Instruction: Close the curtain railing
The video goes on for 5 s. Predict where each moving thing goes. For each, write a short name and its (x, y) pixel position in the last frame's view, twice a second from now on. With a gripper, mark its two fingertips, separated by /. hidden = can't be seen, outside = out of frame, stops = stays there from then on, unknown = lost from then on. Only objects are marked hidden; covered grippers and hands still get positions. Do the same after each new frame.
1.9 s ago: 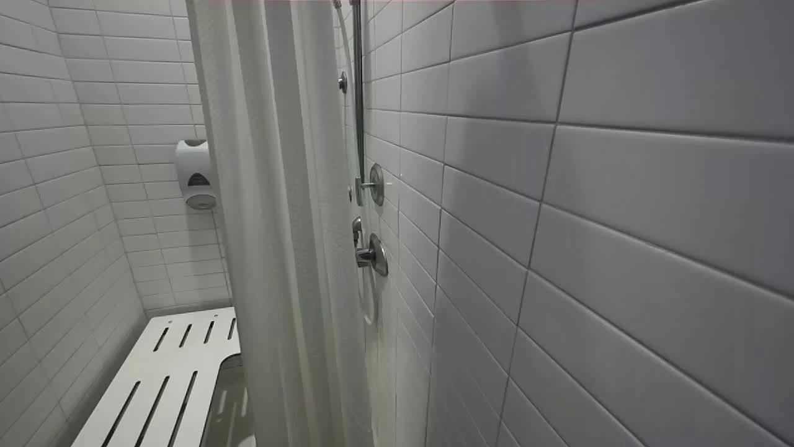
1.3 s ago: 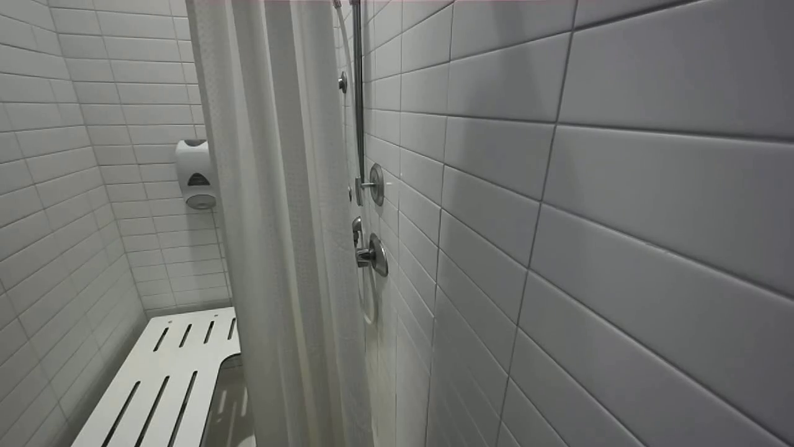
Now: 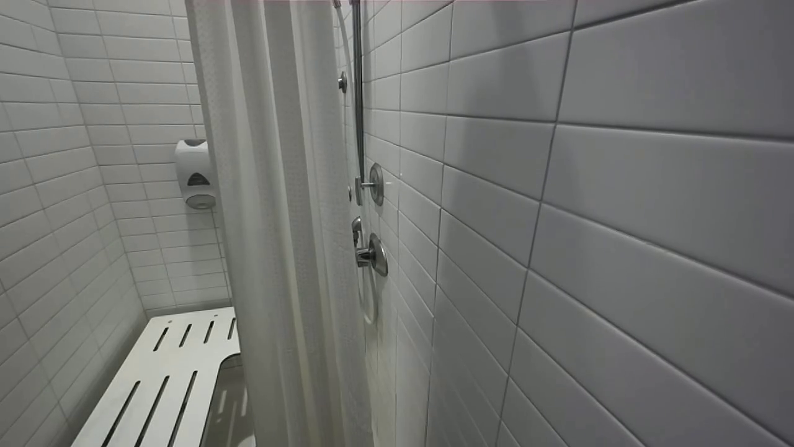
black two-finger gripper: outside outside outside outside outside (65, 114)/(5, 154) (123, 111)/(65, 151) (142, 110)/(87, 148) (147, 114)/(97, 148) (152, 118)/(106, 149) (170, 121)/(133, 148)

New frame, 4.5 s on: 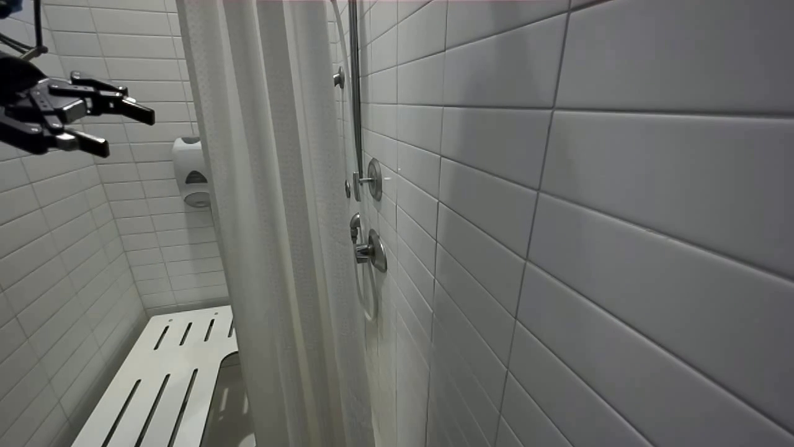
black two-finger gripper: (153, 118)/(107, 149) (171, 121)/(135, 148) (190, 124)/(163, 147) (205, 124)/(185, 143) (214, 124)/(199, 139) (217, 125)/(211, 132) (215, 121)/(208, 129) (212, 117)/(203, 128) (210, 116)/(203, 127) (208, 114)/(203, 125) (210, 113)/(208, 120)

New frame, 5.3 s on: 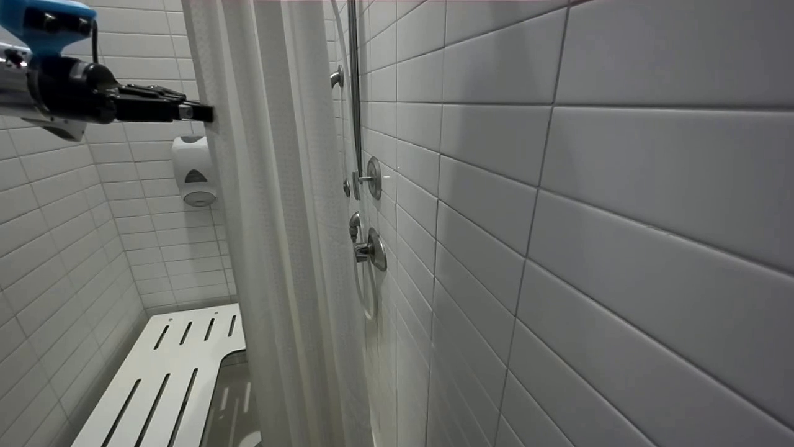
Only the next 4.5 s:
white shower curtain: (285, 214) (283, 216) (273, 215) (263, 214) (250, 213) (235, 212) (218, 211) (196, 211) (171, 213) (160, 216)
black two-finger gripper: (213, 112)/(212, 114) (210, 108)/(210, 111) (188, 107)/(188, 109) (165, 105)/(164, 108) (137, 104)/(136, 107) (105, 104)/(104, 107) (72, 105)/(71, 107) (48, 106)/(47, 108) outside outside

